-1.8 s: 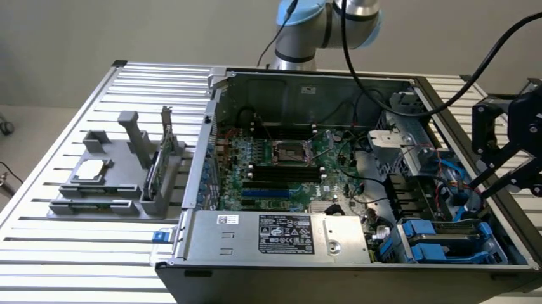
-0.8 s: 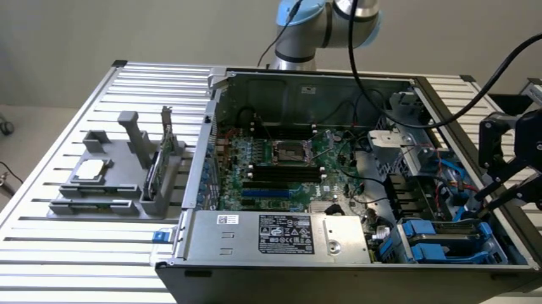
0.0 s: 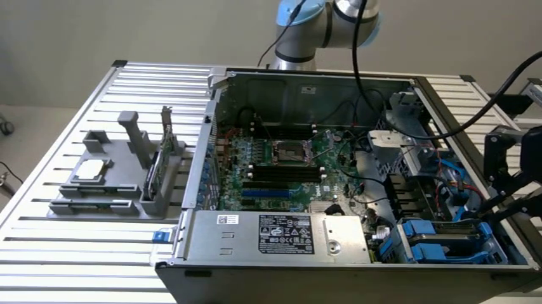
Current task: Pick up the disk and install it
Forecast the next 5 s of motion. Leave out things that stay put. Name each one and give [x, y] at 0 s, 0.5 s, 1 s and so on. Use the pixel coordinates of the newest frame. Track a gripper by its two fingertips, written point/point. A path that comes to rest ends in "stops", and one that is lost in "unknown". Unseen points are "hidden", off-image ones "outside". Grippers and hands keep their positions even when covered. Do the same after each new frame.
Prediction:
gripper: [491, 218]/[481, 210] [493, 223]/[483, 216] [491, 227]/[482, 219] [487, 227]/[478, 219] [484, 225]/[475, 217] [483, 224]/[472, 214] [483, 225]/[469, 213] [480, 225]/[467, 212] stops

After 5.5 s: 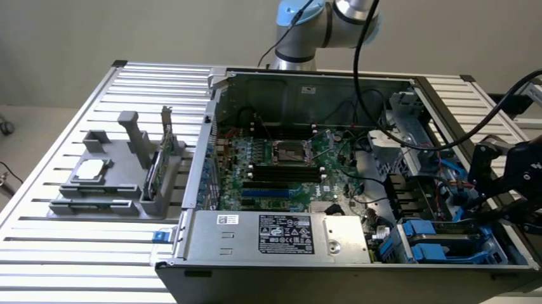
gripper: [478, 220]/[464, 208] [474, 217]/[468, 211] [473, 215]/[469, 211] [471, 214]/[467, 210] [469, 213]/[465, 209] [470, 211]/[466, 207] [468, 209]/[464, 205] [463, 209]/[459, 205] [458, 209]/[454, 205] stops

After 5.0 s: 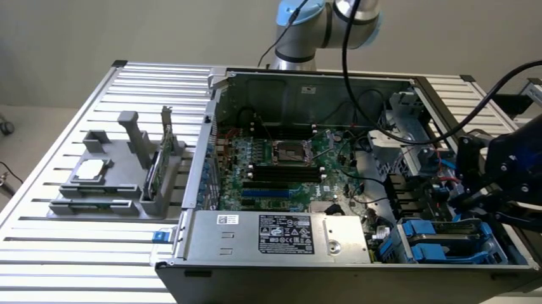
gripper: [456, 209]/[453, 205] [454, 209]/[451, 205] [454, 212]/[450, 207] [456, 216]/[452, 212] [457, 217]/[453, 213] [459, 216]/[455, 211] [459, 217]/[455, 212] [458, 219]/[455, 214] stops

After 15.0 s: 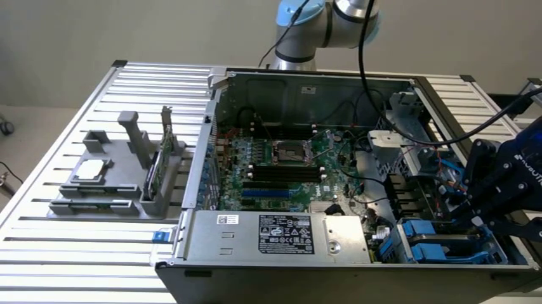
gripper: [456, 225]/[454, 220] [456, 225]/[454, 221] [457, 225]/[455, 221] [457, 226]/[455, 221] [456, 227]/[454, 222] [456, 227]/[454, 222] [456, 227]/[454, 222] [458, 229]/[453, 219] [467, 222]/[461, 211] [478, 212]/[472, 201] [484, 205]/[477, 194]

